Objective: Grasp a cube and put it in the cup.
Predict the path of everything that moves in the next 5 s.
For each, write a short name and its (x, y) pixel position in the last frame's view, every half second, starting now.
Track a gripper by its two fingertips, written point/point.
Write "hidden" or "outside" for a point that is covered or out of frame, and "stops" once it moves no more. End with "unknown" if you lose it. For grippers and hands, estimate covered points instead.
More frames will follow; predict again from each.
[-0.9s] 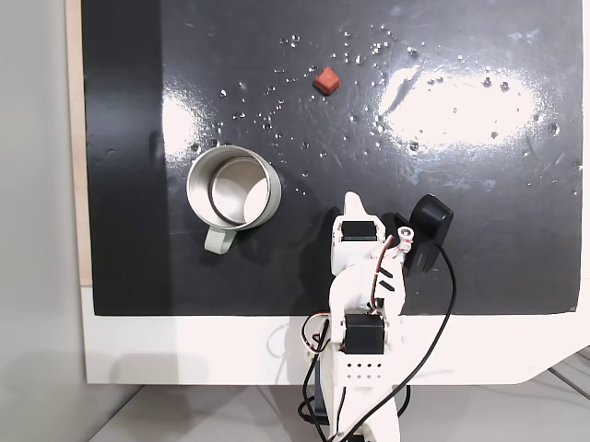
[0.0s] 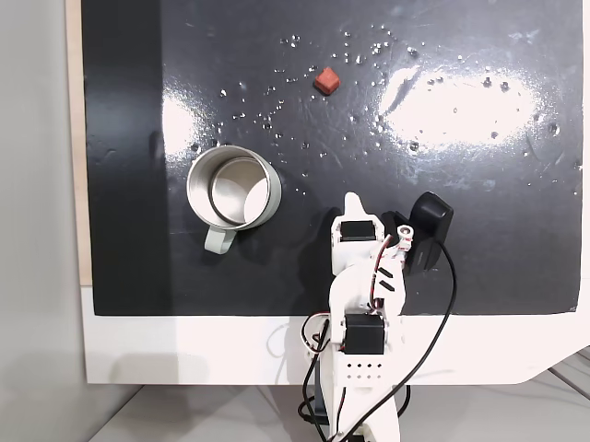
gripper: (357, 197)/(357, 197) (372, 162)/(372, 162) (381, 106)/(381, 106) (350, 88)/(350, 88) (343, 78)/(343, 78) (337, 82)/(337, 82) (337, 76)/(337, 76) (337, 81)/(333, 45) (337, 96)/(332, 60) (333, 101)/(327, 67) (327, 103)/(321, 80)

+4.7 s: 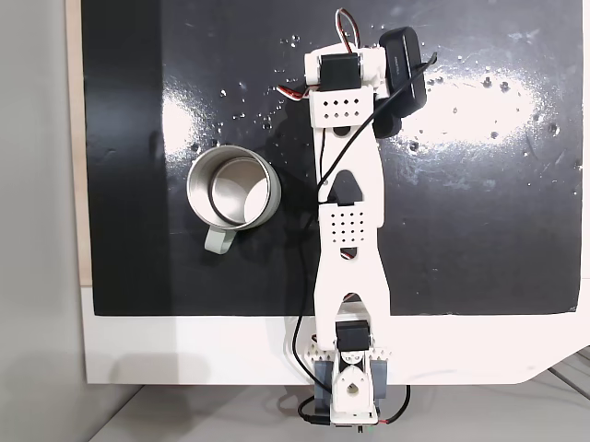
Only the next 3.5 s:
gripper: (331, 100)/(324, 67) (327, 105)/(323, 89) (325, 93)/(321, 77) (323, 59)/(318, 38) (326, 66)/(322, 44) (257, 129)/(246, 111) (239, 188)/(227, 173) (239, 190)/(214, 162)

